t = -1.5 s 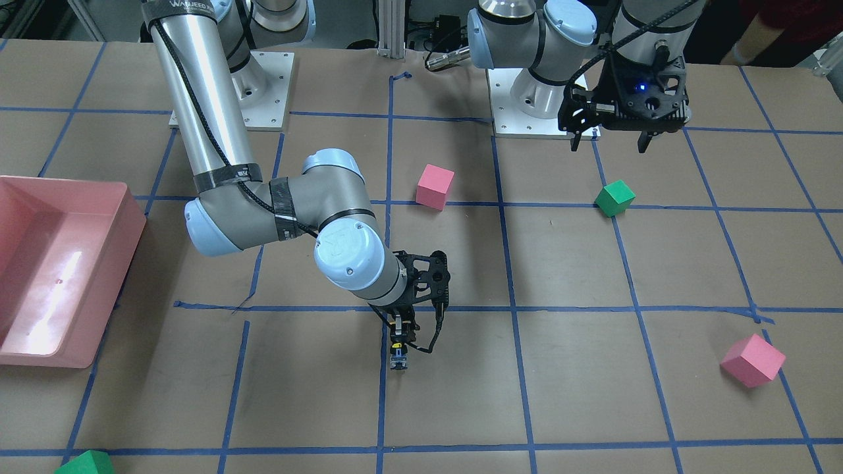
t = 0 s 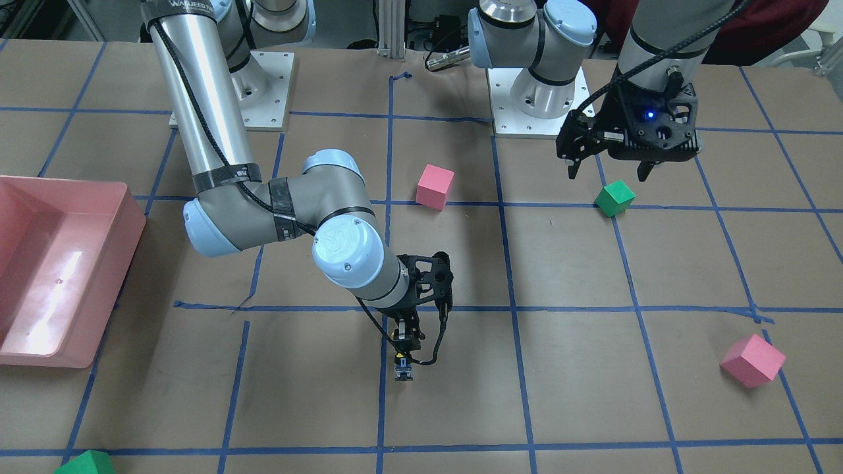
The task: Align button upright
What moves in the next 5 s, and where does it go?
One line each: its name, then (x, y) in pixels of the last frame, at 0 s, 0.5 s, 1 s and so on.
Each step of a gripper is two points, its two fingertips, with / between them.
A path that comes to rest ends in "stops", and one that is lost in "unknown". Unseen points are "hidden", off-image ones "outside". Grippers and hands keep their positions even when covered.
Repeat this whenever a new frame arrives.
yellow-capped push button: (402, 363) (403, 363) (404, 362) (402, 364) (396, 369) (391, 373) (393, 373) (404, 377) (415, 381) (412, 382) (408, 381)
robot's left gripper: (637, 177)/(574, 176) (632, 180)/(569, 178) (631, 184)/(569, 182) (630, 185)/(568, 184) (629, 187)/(568, 188) (628, 188)/(568, 188) (628, 187)/(567, 188) (627, 187)/(566, 188) (625, 187)/(565, 188) (620, 189)/(561, 190) (619, 190)/(560, 190)
robot's right gripper: (419, 293)/(420, 330) (418, 302)/(420, 329) (421, 305)/(422, 328) (416, 311)/(417, 328) (419, 321)/(420, 343) (413, 313)/(413, 352) (411, 321)/(406, 349) (407, 301)/(398, 349) (413, 303)/(423, 347) (407, 313)/(427, 353) (409, 332)/(415, 350)

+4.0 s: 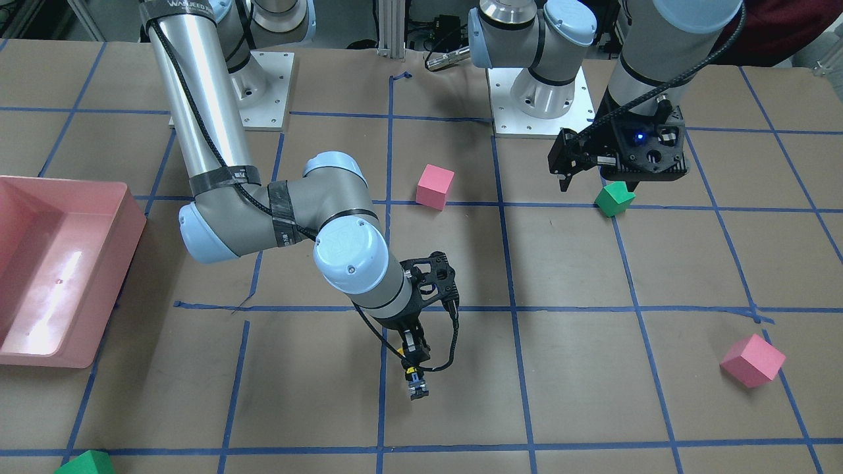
yellow-capped push button: (415, 381) (412, 382) (408, 381) (402, 375) (396, 369) (393, 358) (392, 349) (394, 342) (403, 337) stops
robot's left gripper: (625, 187)/(565, 188) (620, 189)/(561, 190) (619, 190)/(560, 190) (613, 189)/(555, 189) (610, 189)/(552, 190) stops
robot's right gripper: (413, 303)/(423, 347) (407, 313)/(427, 353) (409, 332)/(415, 350) (415, 318)/(413, 362) (421, 299)/(412, 348) (423, 281)/(416, 329) (418, 275)/(412, 321) (423, 269)/(414, 314) (437, 264)/(426, 310) (447, 261)/(433, 306) (447, 265)/(433, 311)

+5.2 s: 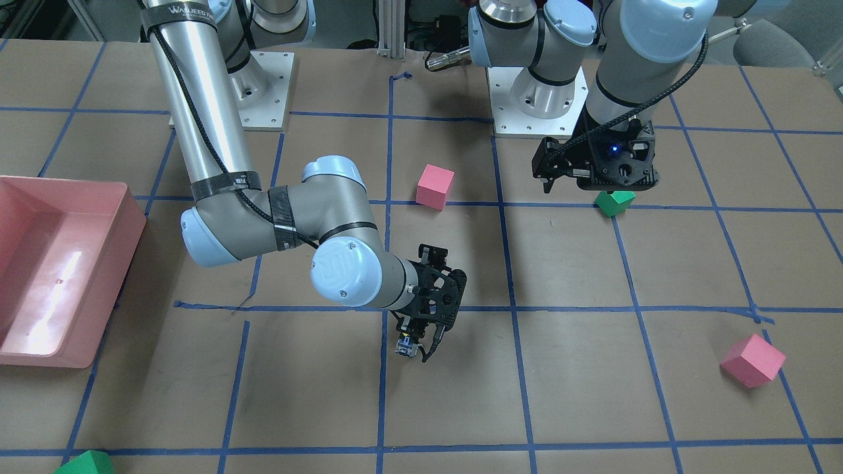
yellow-capped push button: (407, 344) (404, 354) (402, 365) (401, 364) (404, 351) (404, 346) stops
robot's right gripper: (446, 269)/(432, 315) (436, 277)/(424, 323) (434, 292)/(425, 340) (429, 291)/(420, 337) (442, 282)/(422, 326) (453, 274)/(426, 315) (405, 286)/(377, 329) (305, 287)/(250, 319) (249, 255)/(184, 261) (242, 203)/(177, 201) (241, 180)/(175, 178)

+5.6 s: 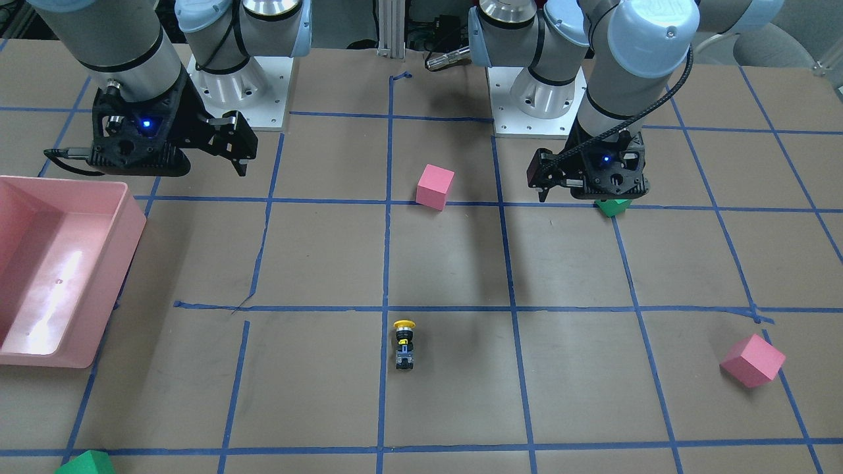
robot's left gripper: (598, 197)/(543, 197) (567, 213)/(512, 216) (534, 239)/(480, 243) (511, 270)/(459, 274) (483, 297)/(433, 301) (463, 323)/(416, 325) (444, 344)/(396, 345) (436, 353)/(389, 354) (434, 357)/(387, 356) (429, 359)/(388, 358) (417, 360)/(400, 360)
robot's right gripper: (243, 174)/(178, 172) (241, 174)/(176, 172) (242, 174)/(176, 172) (241, 174)/(176, 172) (238, 174)/(173, 172) (238, 187)/(173, 184) (239, 202)/(175, 198) (238, 198)/(174, 194) (238, 202)/(174, 200) stops

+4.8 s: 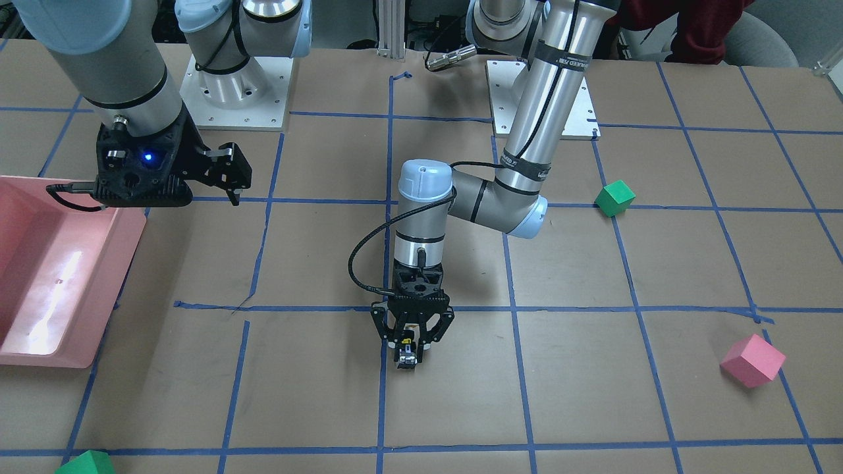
yellow-capped push button: (407, 344) (409, 342) (409, 332) (403, 298) (397, 278) (395, 287) (393, 296) stops
robot's left gripper: (421, 360)/(396, 359) (417, 360)/(399, 359) (419, 352)/(400, 352) (415, 311)/(396, 314) (410, 291)/(394, 298) (404, 295)/(392, 306) (403, 298)/(392, 309) (400, 299)/(389, 310) (398, 300)/(387, 311) (409, 292)/(378, 322) (431, 278)/(393, 307)
robot's right gripper: (237, 202)/(171, 203) (235, 202)/(169, 203) (228, 201)/(161, 201) (219, 200)/(150, 199) (219, 193)/(150, 191) (232, 172)/(164, 173) (242, 168)/(176, 170) stops

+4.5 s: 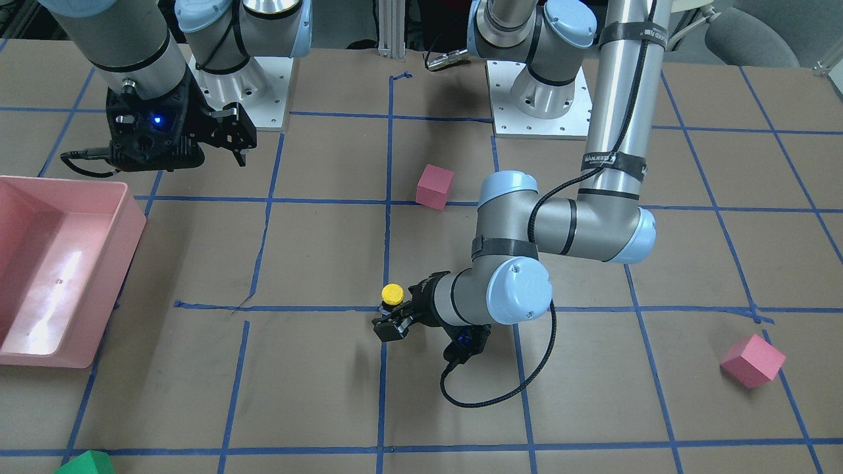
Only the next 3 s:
robot's left gripper: (410, 292)/(378, 322) (435, 274)/(396, 303) (506, 211)/(454, 227) (559, 169)/(501, 174) (587, 156)/(524, 154) (608, 169)/(542, 170) (624, 170)/(558, 175)

